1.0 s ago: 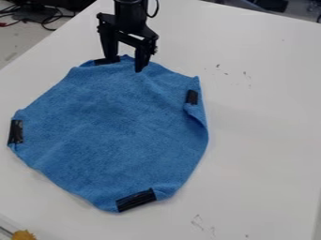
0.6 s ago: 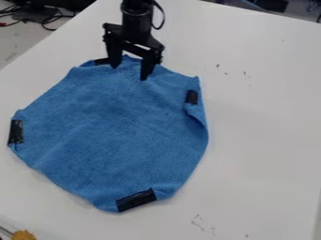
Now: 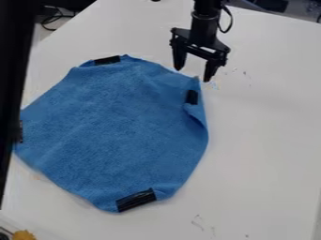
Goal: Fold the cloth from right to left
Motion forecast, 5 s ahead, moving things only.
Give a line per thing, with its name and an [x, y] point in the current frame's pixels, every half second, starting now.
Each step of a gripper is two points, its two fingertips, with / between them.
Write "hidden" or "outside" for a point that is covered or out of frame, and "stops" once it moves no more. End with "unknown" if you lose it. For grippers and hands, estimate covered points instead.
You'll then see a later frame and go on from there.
blue cloth with black tape: [113, 130] [113, 130] [113, 130] [113, 130] [113, 130] [113, 130] [113, 130] [113, 130] [111, 131] [107, 132] [103, 133]
black robot gripper: [178, 70]/[206, 82] [181, 75]/[209, 86] [177, 80]/[208, 92] [179, 95]/[207, 103] [185, 98]/[200, 103] [187, 98]/[196, 101] [177, 98]/[208, 106] [185, 101]/[198, 104] [178, 95]/[183, 96] [151, 78]/[157, 80] [125, 85]/[137, 87]

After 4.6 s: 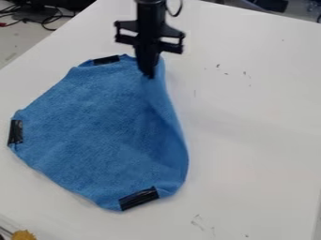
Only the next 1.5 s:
blue cloth with black tape: [106, 132] [103, 133] [100, 135] [97, 136]
black robot gripper: [146, 75]/[151, 76] [119, 88]/[134, 90] [92, 102]/[116, 104] [66, 115]/[98, 117]

